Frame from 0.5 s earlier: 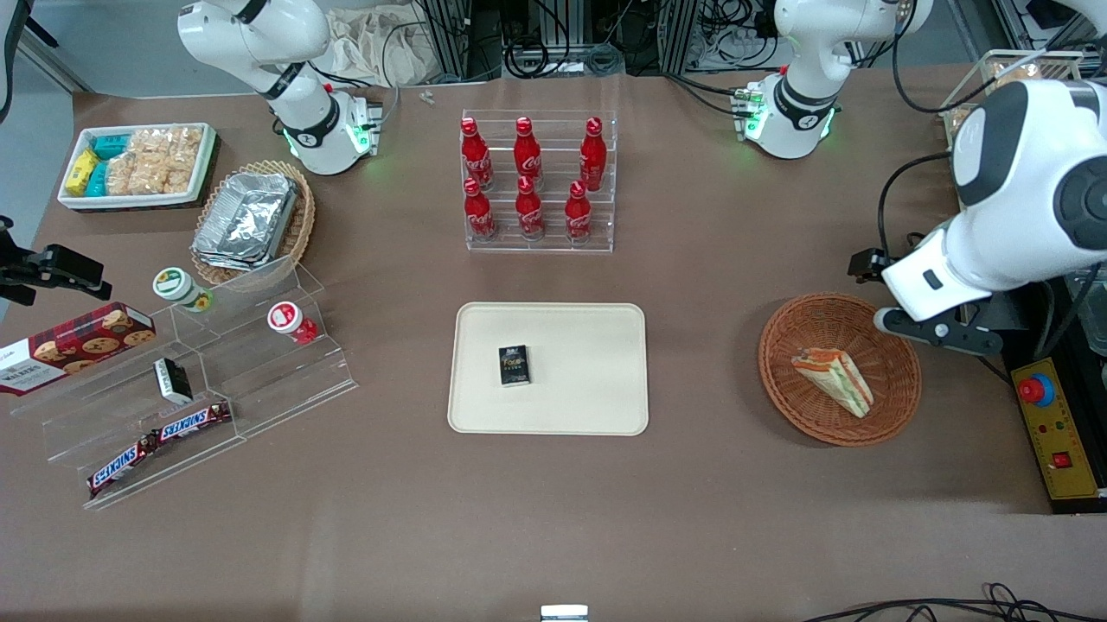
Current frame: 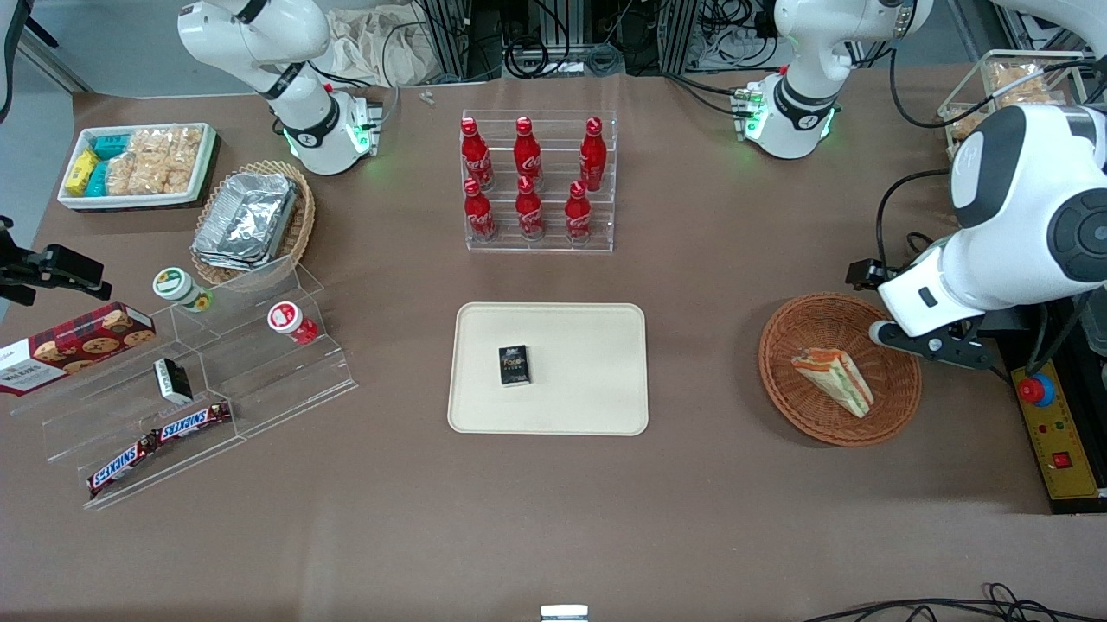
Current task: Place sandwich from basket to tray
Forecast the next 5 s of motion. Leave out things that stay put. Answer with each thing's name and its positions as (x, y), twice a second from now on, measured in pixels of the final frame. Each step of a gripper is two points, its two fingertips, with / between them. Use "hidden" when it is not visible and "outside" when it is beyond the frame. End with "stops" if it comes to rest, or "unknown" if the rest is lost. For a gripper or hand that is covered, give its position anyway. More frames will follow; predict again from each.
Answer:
wrapped triangular sandwich: (834, 380) (834, 380) (834, 380) (834, 380) (834, 380) (834, 380) (834, 380) (841, 385) (787, 369) (685, 340) hidden
gripper: (856, 289)/(920, 304) (845, 328)/(903, 316) (845, 372)/(881, 335) (847, 392)/(869, 348) (843, 394)/(864, 350) (839, 393)/(861, 351) (837, 392)/(856, 353) (848, 393)/(855, 379) (811, 366)/(819, 360) (672, 336)/(681, 336) (620, 341)/(629, 341)

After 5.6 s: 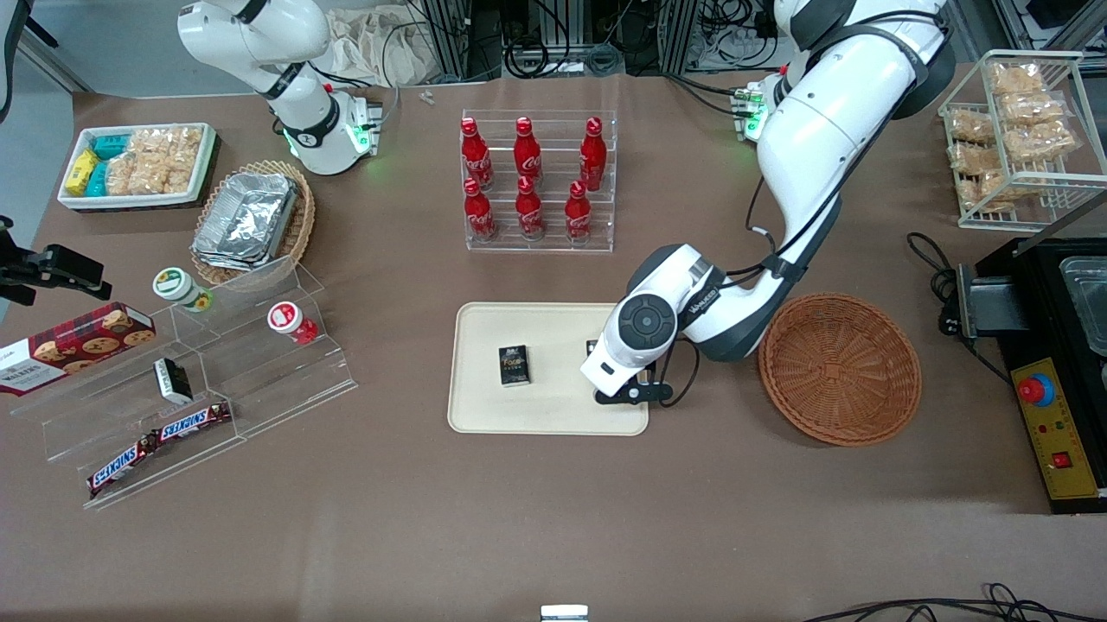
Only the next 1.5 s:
gripper: (616, 358)/(630, 357) (616, 370)/(661, 363) (679, 358)/(728, 351) (788, 313)/(842, 315)

